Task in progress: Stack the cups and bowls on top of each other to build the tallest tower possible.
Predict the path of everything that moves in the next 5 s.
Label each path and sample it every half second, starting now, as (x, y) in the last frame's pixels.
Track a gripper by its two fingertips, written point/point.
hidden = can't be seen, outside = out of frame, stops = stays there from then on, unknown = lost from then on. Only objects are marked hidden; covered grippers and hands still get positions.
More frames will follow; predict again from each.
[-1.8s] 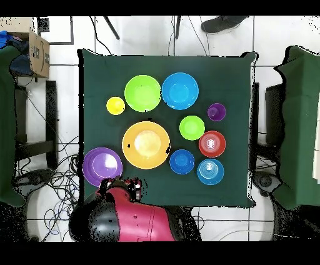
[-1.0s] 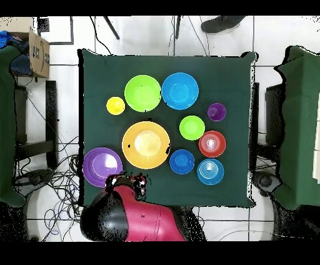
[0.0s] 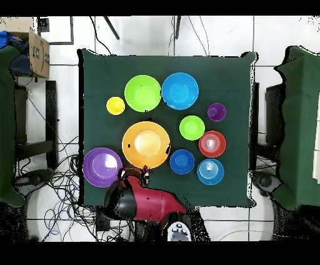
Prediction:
large orange bowl: (146, 145) (146, 145) (147, 142) (147, 137) stops
gripper: (134, 165)/(144, 166) (141, 170)/(150, 171) (147, 166)/(156, 166) (147, 162)/(157, 162) (147, 157)/(157, 157) (148, 150)/(158, 149) (153, 136)/(164, 136) (161, 126)/(172, 126) (168, 114)/(179, 114) (172, 102)/(183, 101) (173, 99)/(184, 98)

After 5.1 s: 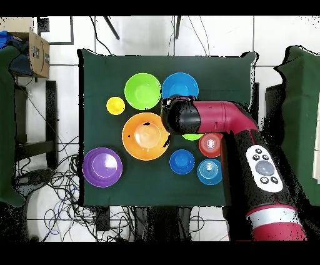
small green bowl: (192, 128) (192, 128) hidden hidden hidden (192, 127) (192, 126) (191, 123) (193, 122) (196, 119) (199, 117)
gripper: (173, 100)/(183, 99) (173, 108)/(183, 106) (176, 113)/(185, 111) (178, 115)/(187, 113) (176, 119)/(185, 117) (173, 123)/(182, 120) (173, 124)/(182, 121) (179, 123)/(179, 123) (181, 124)/(181, 124) (184, 121)/(184, 121) (188, 118)/(188, 118)

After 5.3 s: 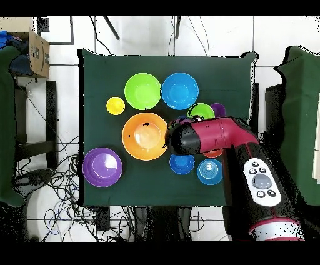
small green bowl: (201, 117) (199, 124) (193, 137) (189, 149) (188, 155) (186, 158) (184, 160) (186, 164) (183, 163) stops
gripper: (188, 119)/(188, 119) (185, 126)/(185, 126) (179, 140)/(179, 140) (175, 151)/(175, 151) (174, 157)/(174, 157) (172, 160)/(172, 160) (171, 162)/(171, 162) (174, 166)/(174, 166) (174, 167)/(176, 167) (171, 167)/(180, 166) (172, 165)/(181, 164)

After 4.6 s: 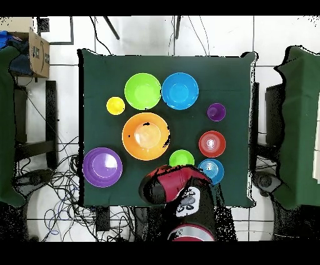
gripper: (171, 167)/(181, 166) (172, 164)/(182, 163) (175, 154)/(185, 154) (177, 148)/(187, 149) (177, 141)/(188, 141) (180, 132)/(190, 132) (182, 125)/(192, 126) (186, 125)/(197, 126) (190, 129)/(200, 129) (191, 132)/(201, 132) (190, 134)/(200, 134)

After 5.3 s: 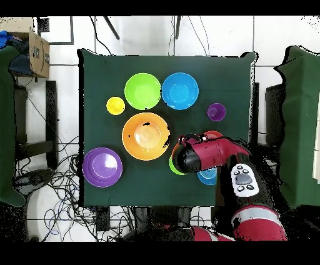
small red bowl: (212, 144) (212, 144) (212, 144) (212, 144) (212, 144) (211, 145) (212, 144) (215, 135) (218, 127) (214, 131) (195, 135)
gripper: (190, 135)/(200, 134) (190, 136)/(199, 136) (191, 139)/(201, 139) (193, 143)/(202, 143) (194, 146)/(203, 145) (198, 146)/(198, 146) (199, 145)/(199, 145) (202, 134)/(202, 134) (204, 125)/(204, 125) (200, 129)/(200, 129) (182, 134)/(182, 134)

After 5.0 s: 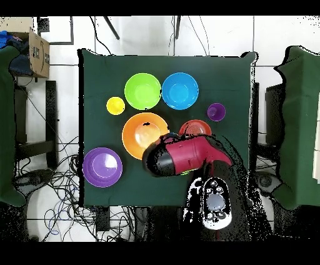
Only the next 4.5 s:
small red bowl: (195, 135) (186, 145) (189, 151) (191, 156) (189, 160) (188, 162) (188, 165) (184, 165) (181, 164) (181, 165)
gripper: (182, 134)/(182, 134) (174, 144)/(174, 144) (178, 152)/(178, 152) (179, 157)/(179, 157) (176, 160)/(176, 160) (175, 162)/(175, 162) (175, 165)/(175, 165) (171, 164)/(171, 164) (167, 164)/(167, 164) (168, 165)/(168, 165)

